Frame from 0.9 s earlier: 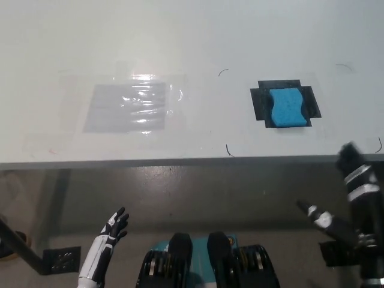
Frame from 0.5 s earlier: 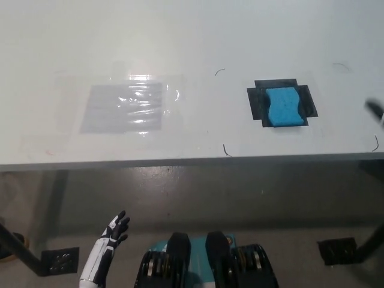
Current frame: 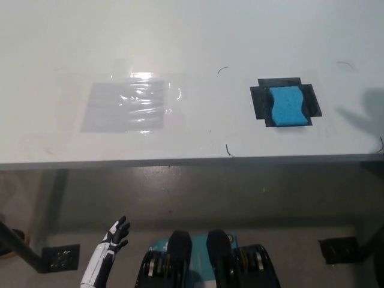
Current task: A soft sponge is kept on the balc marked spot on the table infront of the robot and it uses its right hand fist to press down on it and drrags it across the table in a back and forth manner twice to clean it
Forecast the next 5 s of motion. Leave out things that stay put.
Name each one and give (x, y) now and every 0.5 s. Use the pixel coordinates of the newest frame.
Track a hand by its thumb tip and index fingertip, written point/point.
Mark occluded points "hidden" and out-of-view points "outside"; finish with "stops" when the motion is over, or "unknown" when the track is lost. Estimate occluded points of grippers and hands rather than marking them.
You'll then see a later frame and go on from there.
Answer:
blue sponge: (288, 107) (288, 107) (289, 107) (292, 111) (291, 112) (230, 121) (185, 132) (271, 116) hidden hidden (332, 110)
left hand: (118, 221)/(125, 217) (119, 221)/(126, 216) (122, 217)/(129, 212) (123, 215)/(131, 210) (124, 215)/(131, 210) (125, 213)/(132, 208) (126, 209)/(133, 203) (125, 209)/(132, 204) (120, 209)/(128, 204) stops
right hand: outside (274, 5)/(297, 0) (265, 72)/(280, 60) (267, 93)/(278, 77) (265, 97)/(275, 81) (195, 107)/(204, 107) (147, 122)/(160, 117) (241, 104)/(253, 93) outside outside (311, 82)/(321, 86)

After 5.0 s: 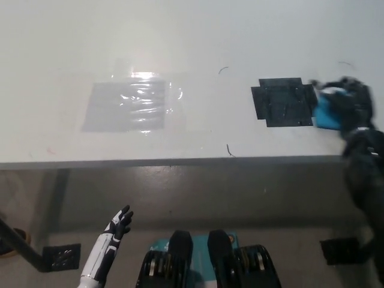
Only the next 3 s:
blue sponge: (332, 110) (278, 109) (301, 107) stops
right hand: (311, 82)/(321, 86) (255, 85)/(269, 87) (286, 81)/(300, 70) (294, 62)/(333, 25) (320, 104)/(351, 65) (304, 191)/(321, 162) (270, 262)/(289, 216)

